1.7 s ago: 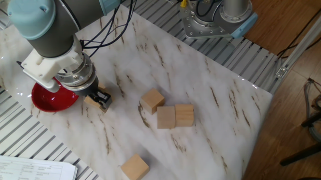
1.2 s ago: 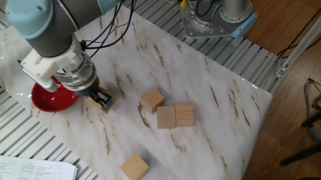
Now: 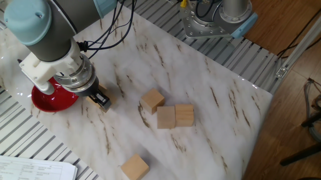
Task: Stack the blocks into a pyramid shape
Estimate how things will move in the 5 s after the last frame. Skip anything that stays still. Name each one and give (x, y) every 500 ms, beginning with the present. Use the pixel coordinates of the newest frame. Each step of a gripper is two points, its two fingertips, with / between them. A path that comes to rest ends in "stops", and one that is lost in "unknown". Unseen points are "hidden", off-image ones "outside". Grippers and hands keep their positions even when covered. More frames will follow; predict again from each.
wooden cube: (99, 98) (99, 99) (99, 100) (99, 100) (99, 101) (99, 101) (100, 98) (102, 100) (107, 107) stops
gripper: (104, 104)/(97, 99) (104, 105)/(98, 99) (104, 106)/(98, 101) (104, 107)/(98, 101) (104, 107)/(97, 102) (104, 108)/(96, 102) (106, 106)/(96, 98) (108, 106)/(95, 97) (107, 108)/(94, 98) (109, 107)/(96, 98) (97, 107)/(97, 107)

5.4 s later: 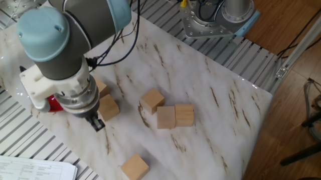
gripper: (96, 123)/(96, 123) (97, 132)/(97, 132) (101, 136)/(101, 136) (105, 126)/(105, 125) (110, 120)/(110, 119) (117, 116)/(116, 116) (117, 113)/(117, 112) (119, 107)/(118, 107) (117, 107)/(117, 107) (118, 105)/(118, 104) (116, 105)/(115, 105)

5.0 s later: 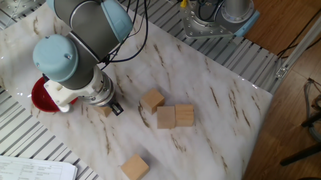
gripper: (116, 105)/(116, 104) (117, 107)/(117, 106) (106, 110)/(106, 110) (93, 116)/(92, 116) (87, 119)/(86, 118) (87, 118)/(87, 118) (91, 117)/(91, 117) (94, 115)/(94, 115) (96, 113)/(96, 113) (97, 112)/(97, 112) (98, 110)/(98, 110)

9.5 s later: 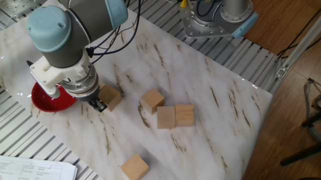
gripper: (98, 107)/(97, 107) (100, 108)/(99, 107) (104, 108)/(104, 108) (114, 114)/(113, 114) (118, 120)/(118, 120) (119, 119)/(119, 118) (119, 111)/(119, 111) (120, 107)/(119, 107) (120, 105)/(120, 105) stops

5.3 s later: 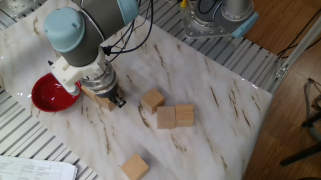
gripper: (118, 103)/(118, 103) (118, 104)/(118, 104) (120, 106)/(120, 106) (125, 115)/(124, 114) (122, 130)/(122, 129) (117, 138)/(117, 138) (111, 143)/(111, 143) (106, 142)/(106, 142) (104, 141)/(104, 141) (102, 143)/(102, 142) (97, 146)/(96, 146)

